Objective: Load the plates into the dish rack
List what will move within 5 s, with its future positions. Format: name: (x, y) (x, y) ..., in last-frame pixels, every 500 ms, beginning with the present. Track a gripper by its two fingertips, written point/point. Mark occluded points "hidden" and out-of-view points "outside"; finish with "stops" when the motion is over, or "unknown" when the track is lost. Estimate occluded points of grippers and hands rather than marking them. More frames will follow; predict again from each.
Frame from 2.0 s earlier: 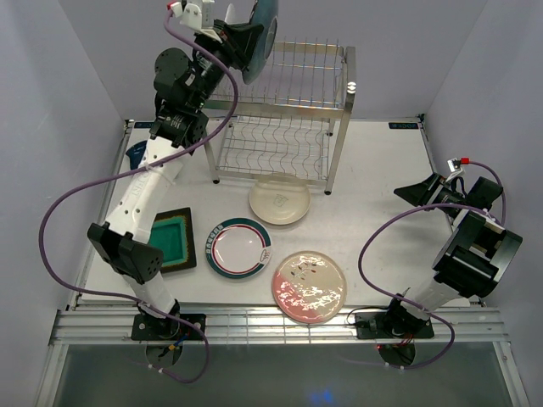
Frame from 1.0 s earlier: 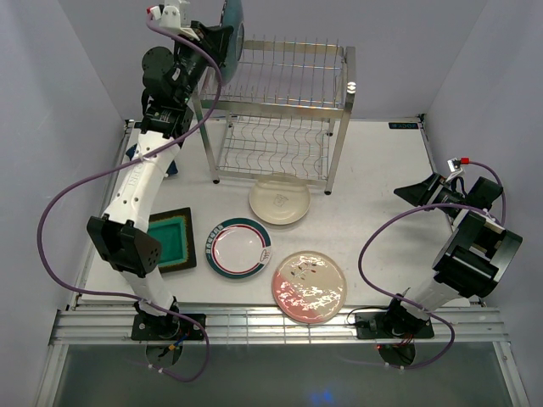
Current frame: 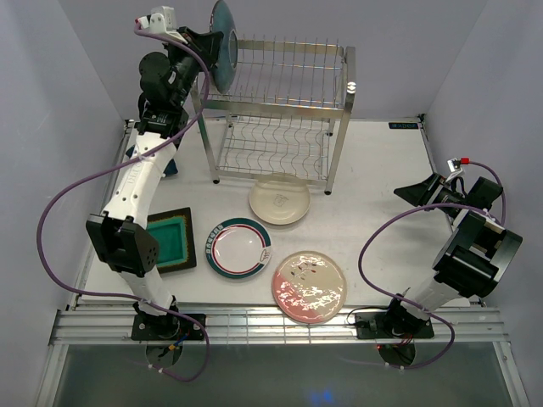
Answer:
dark teal round plate: (223, 47) (224, 48) (227, 49) (231, 49) (235, 49) stops
robot's left gripper: (217, 31)/(218, 31) (217, 33)/(218, 33) (219, 34)/(220, 33) (202, 21)/(214, 18) (192, 22)/(205, 19) (131, 40)/(143, 35) (145, 88)/(154, 81) (169, 122)/(183, 121) (184, 125)/(200, 135) (190, 134)/(204, 143) (194, 134)/(206, 143)
robot's right gripper: (395, 190)/(403, 192) (395, 190)/(403, 192) (395, 190)/(402, 192) (395, 190)/(402, 193) (395, 190)/(402, 193) (394, 190)/(401, 192) (375, 193)/(386, 187) (365, 196)/(379, 188) (353, 186)/(367, 174) (340, 164)/(353, 150) (326, 165)/(334, 156)

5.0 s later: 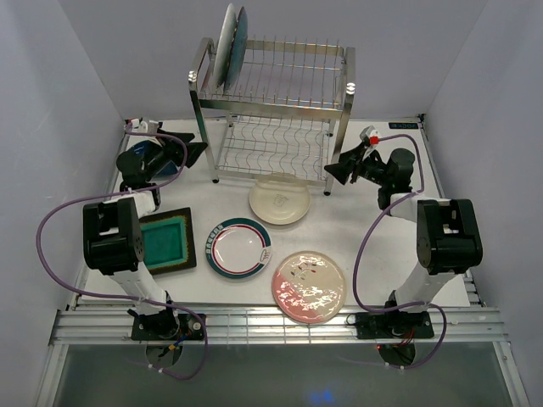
robot's left gripper: (194, 135)/(206, 143) (187, 127)/(201, 133) (198, 128)/(211, 133) (212, 124)/(220, 128) (213, 124)/(219, 127) (216, 126)/(222, 128) (214, 123)/(231, 130) (208, 124)/(228, 131) (202, 138)/(223, 141) (198, 148)/(216, 148) (204, 181)/(224, 182)
robot's right gripper: (325, 165)/(333, 156) (326, 165)/(332, 158) (328, 164)/(331, 161) (329, 164)/(332, 161) (331, 162)/(334, 159) (334, 159)/(336, 156) (333, 162)/(341, 156) (338, 166)/(354, 156) (359, 166)/(381, 158) (358, 181)/(377, 179) (358, 195)/(373, 194)

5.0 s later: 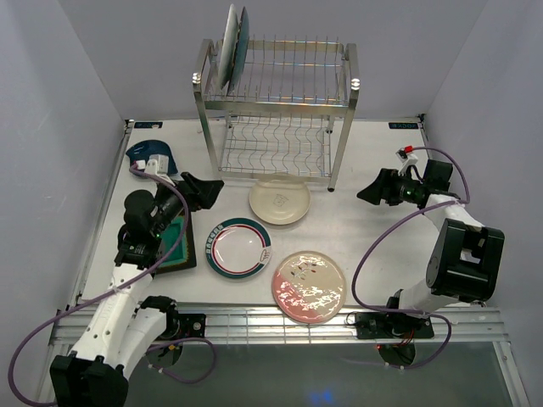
robot's left gripper: (202, 181)/(222, 181) (213, 186)/(238, 189) (217, 192)/(245, 194) (230, 205)/(258, 211) (224, 215)/(253, 214) (221, 216)/(249, 217) (239, 230)/(266, 238) (245, 240)/(270, 251) (244, 243)/(267, 254) (251, 243)/(277, 254) (263, 246)/(286, 259)

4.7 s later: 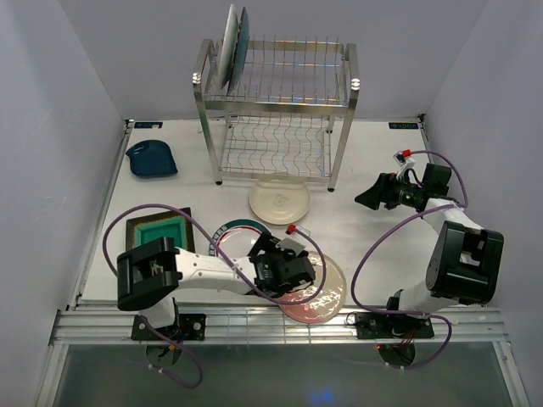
white plate with green and red rim: (241, 248) (241, 248) (241, 248) (241, 248) (240, 248) (239, 248) (235, 247) (230, 247) (228, 246) (250, 243) (269, 220)
robot's left gripper: (259, 244)/(283, 257) (260, 244)/(284, 256) (253, 243)/(278, 254) (251, 245)/(275, 256) (250, 245)/(272, 256) (256, 243)/(271, 252) (254, 244)/(265, 251) (255, 250)/(257, 251) (255, 251)/(255, 251) (276, 247)/(276, 247) (283, 231)/(283, 231)

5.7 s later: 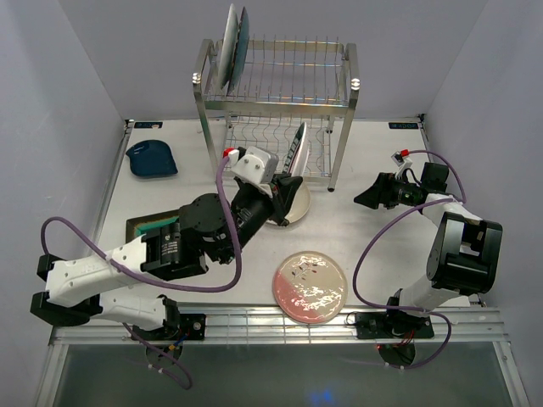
white plate with green and red rim: (296, 158) (294, 84) (277, 20) (264, 29) (252, 38) (245, 47) (246, 52) (242, 53) (252, 53) stops
robot's left gripper: (300, 175)/(300, 175) (293, 109)/(294, 110) (280, 44)/(280, 44) (257, 39)/(258, 40) (246, 32)/(246, 32) (241, 40)/(241, 40) (243, 45)/(243, 45) (237, 50)/(238, 50) (234, 48)/(243, 49) (233, 44)/(246, 45) (219, 50)/(237, 52)

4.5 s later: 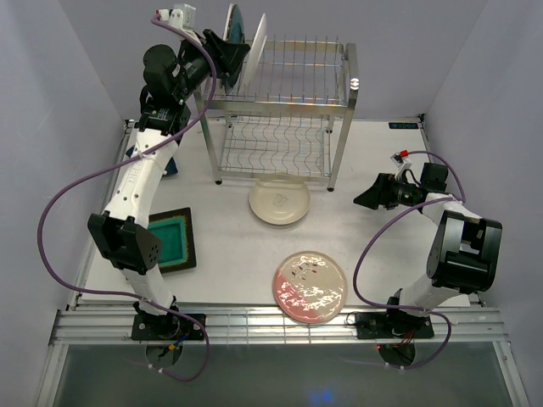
robot's left gripper: (233, 44)/(246, 45) (219, 50)/(237, 52) (192, 113)/(211, 113) (199, 182)/(217, 180) (219, 214)/(237, 214) (249, 221)/(272, 230) (280, 200)/(297, 219) (284, 214)/(293, 226) (287, 214)/(293, 224) (292, 219)/(294, 221) (306, 232)/(307, 233)

